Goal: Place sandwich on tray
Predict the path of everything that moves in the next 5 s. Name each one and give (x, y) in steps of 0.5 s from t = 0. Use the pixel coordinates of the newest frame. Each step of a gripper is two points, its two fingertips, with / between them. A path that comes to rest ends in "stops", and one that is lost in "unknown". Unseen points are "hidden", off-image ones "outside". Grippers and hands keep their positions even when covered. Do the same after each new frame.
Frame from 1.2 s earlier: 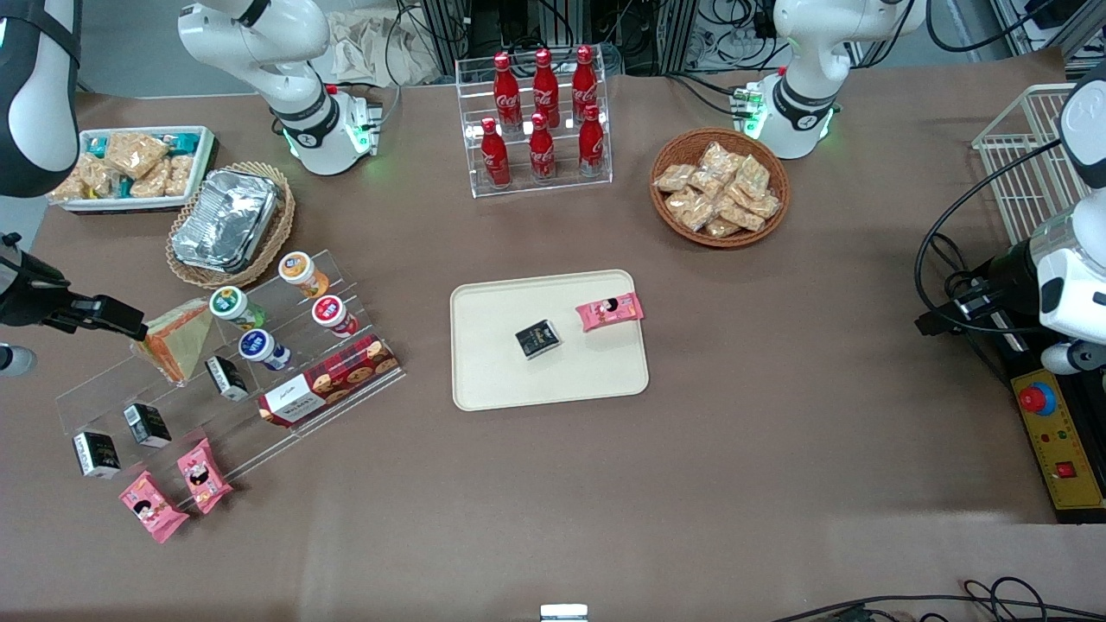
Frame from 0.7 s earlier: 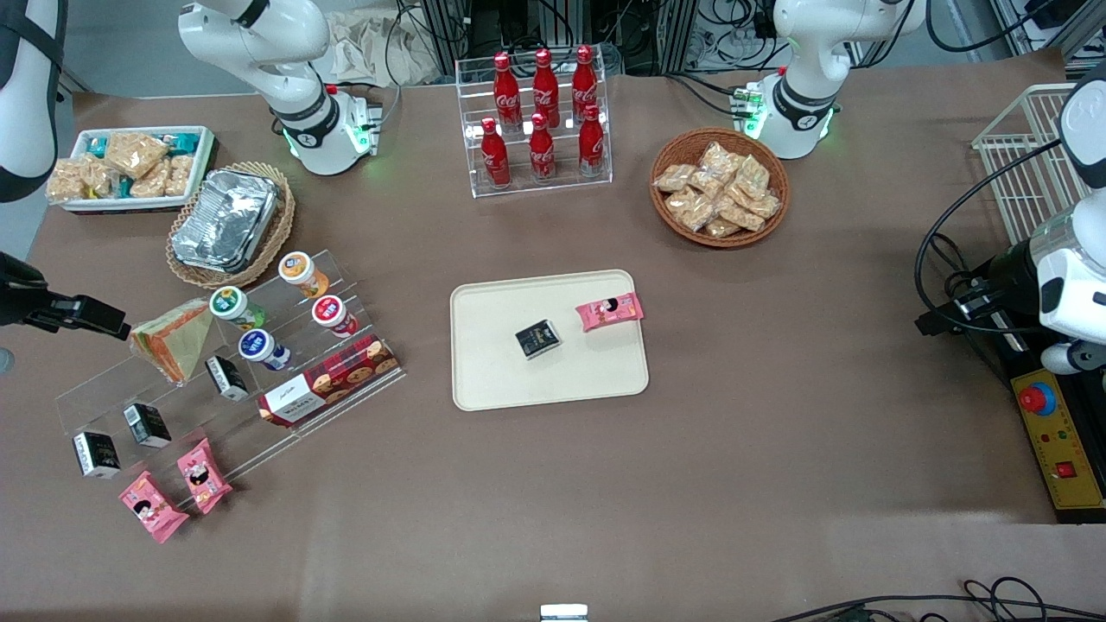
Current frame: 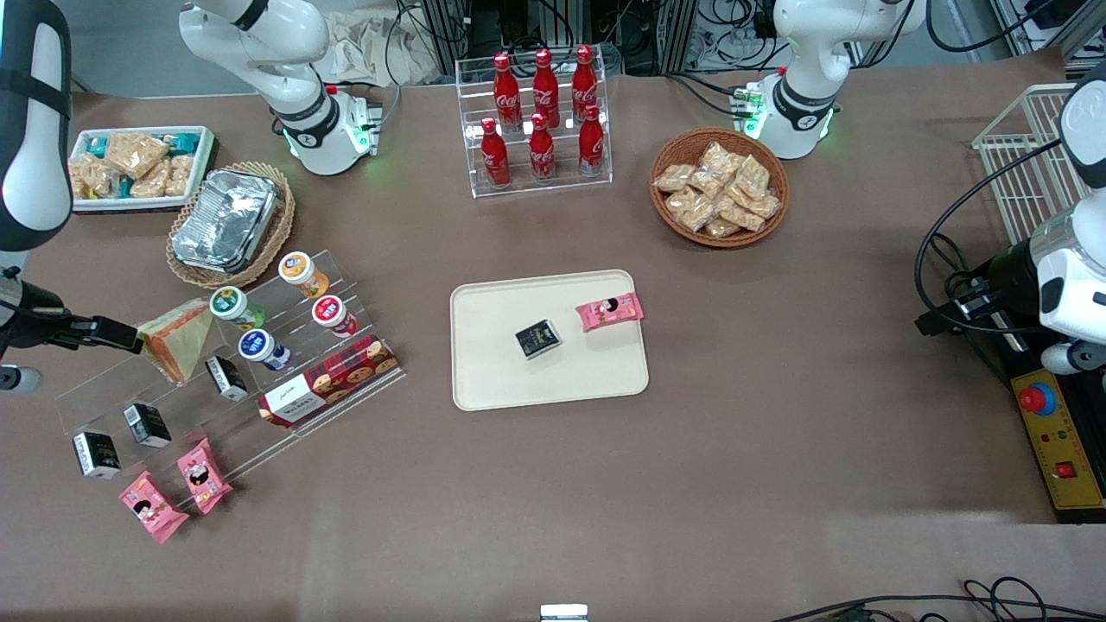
wrapped triangular sandwich: (176, 337) (176, 337) (176, 337) (176, 337) (163, 327) (146, 309) (266, 304) (386, 299) (475, 348) (511, 379) (532, 377)
gripper: (83, 343)/(139, 347) (99, 345)/(152, 348) (112, 346)/(162, 351) (140, 349)/(179, 353) (142, 350)/(161, 352) (116, 324)/(127, 324) (238, 302)/(248, 307) (360, 308)/(366, 316) (448, 356)/(451, 366) (480, 381)/(482, 390) (506, 376)/(507, 385)

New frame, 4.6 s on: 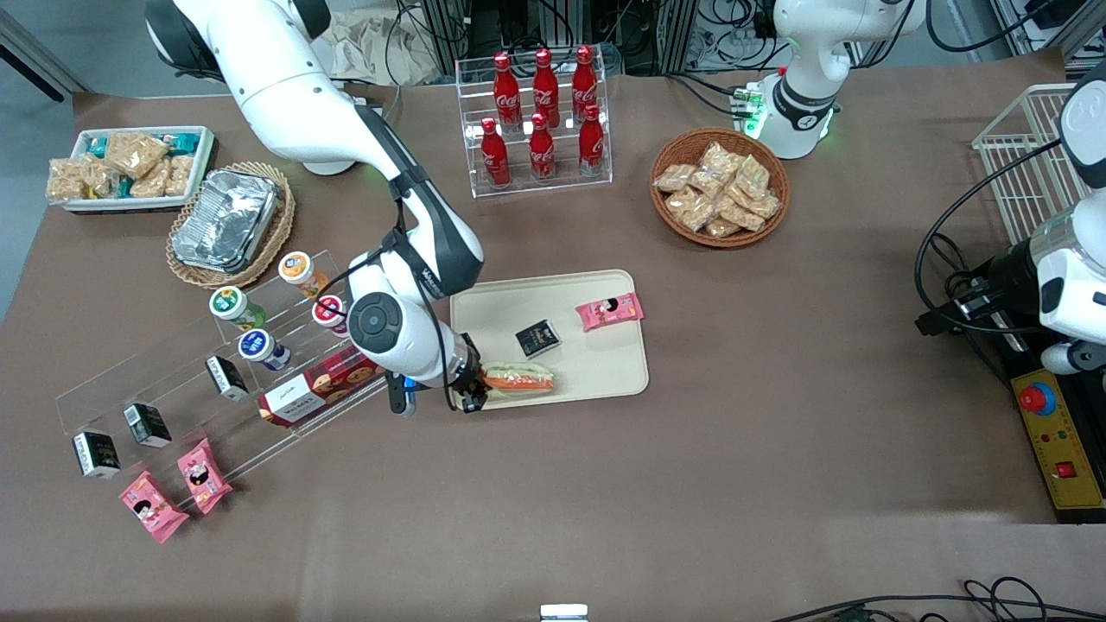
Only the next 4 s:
wrapped triangular sandwich: (517, 380) (538, 376) (545, 364) stops
gripper: (487, 380)/(488, 389) (510, 373)/(511, 382) (517, 364)/(519, 373) (515, 358)/(520, 384) (481, 347)/(493, 392) (420, 326)/(450, 367) (283, 307)/(334, 324) (164, 294)/(223, 297) (67, 276)/(134, 273)

